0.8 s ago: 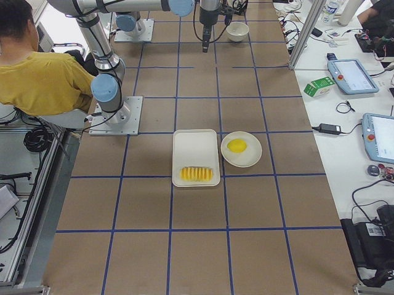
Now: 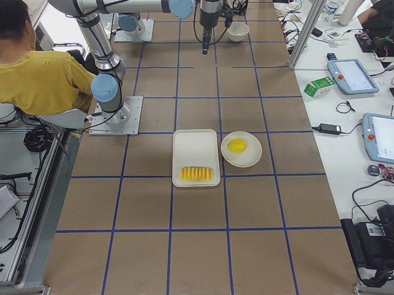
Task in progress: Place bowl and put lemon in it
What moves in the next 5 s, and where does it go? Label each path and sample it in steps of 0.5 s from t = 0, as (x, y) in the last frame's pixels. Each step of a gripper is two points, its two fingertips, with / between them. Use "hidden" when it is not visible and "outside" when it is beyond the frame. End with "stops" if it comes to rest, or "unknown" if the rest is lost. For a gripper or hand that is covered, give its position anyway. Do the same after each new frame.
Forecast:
white bowl: (237, 31) (237, 31) (237, 31) (237, 31) (237, 31) (236, 30) (235, 29) hidden hidden (220, 60) (220, 60)
yellow lemon: (237, 146) (237, 146) (237, 146) (237, 146) (237, 145) (237, 144) (236, 143) (234, 115) (231, 94) (228, 77) (225, 65)
left gripper: (205, 55)/(205, 47) (221, 88)/(220, 79) (236, 122)/(235, 112) (242, 140)/(240, 130) (243, 145)/(241, 135) (242, 147)/(240, 137) (241, 149)/(239, 140) (238, 121)/(236, 112) (234, 100)/(233, 91) (229, 82)/(228, 74) (225, 70)/(225, 62)
right gripper: outside outside (239, 27)/(239, 21) (238, 29)/(238, 24) (236, 29)/(236, 25) (235, 28)/(235, 24) (233, 26)/(233, 23) (225, 40)/(225, 37) outside outside outside

